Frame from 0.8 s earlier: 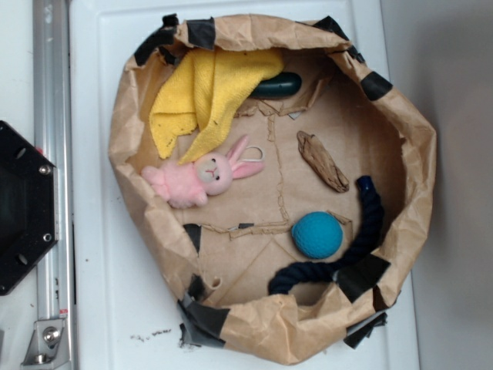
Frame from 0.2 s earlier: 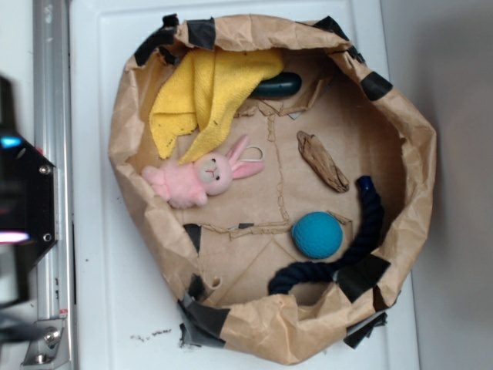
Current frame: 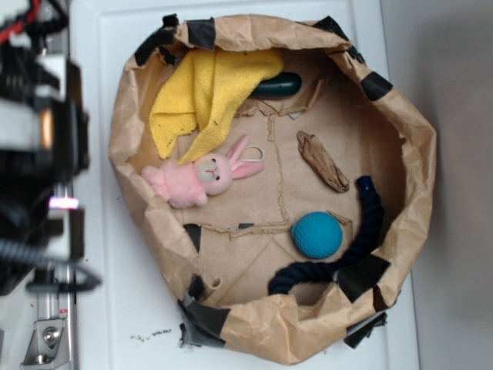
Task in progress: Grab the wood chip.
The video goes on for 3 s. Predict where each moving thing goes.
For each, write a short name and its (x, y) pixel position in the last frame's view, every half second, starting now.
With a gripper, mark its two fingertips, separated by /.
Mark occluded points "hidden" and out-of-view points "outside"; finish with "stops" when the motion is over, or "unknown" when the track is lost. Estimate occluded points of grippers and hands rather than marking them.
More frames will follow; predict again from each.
blue rubber ball: (317, 235) (317, 235) (317, 235) (317, 235) (317, 235) (327, 230) (334, 227)
black robot gripper: (35, 104)/(35, 189) (139, 91)/(135, 166) (227, 91)/(220, 161) (283, 105)/(273, 170) (316, 116)/(303, 174) (329, 122)/(315, 177) (337, 126)/(322, 179)

